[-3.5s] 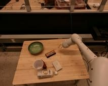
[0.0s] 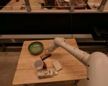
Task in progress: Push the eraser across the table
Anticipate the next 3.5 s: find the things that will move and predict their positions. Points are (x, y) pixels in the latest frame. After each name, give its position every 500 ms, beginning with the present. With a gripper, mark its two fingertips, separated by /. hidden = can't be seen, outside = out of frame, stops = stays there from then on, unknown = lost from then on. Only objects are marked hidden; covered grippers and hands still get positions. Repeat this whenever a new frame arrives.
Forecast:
robot's right gripper: (45, 52)/(44, 51) (50, 49)/(50, 48) (48, 52)/(47, 51) (48, 53)/(48, 52) stops

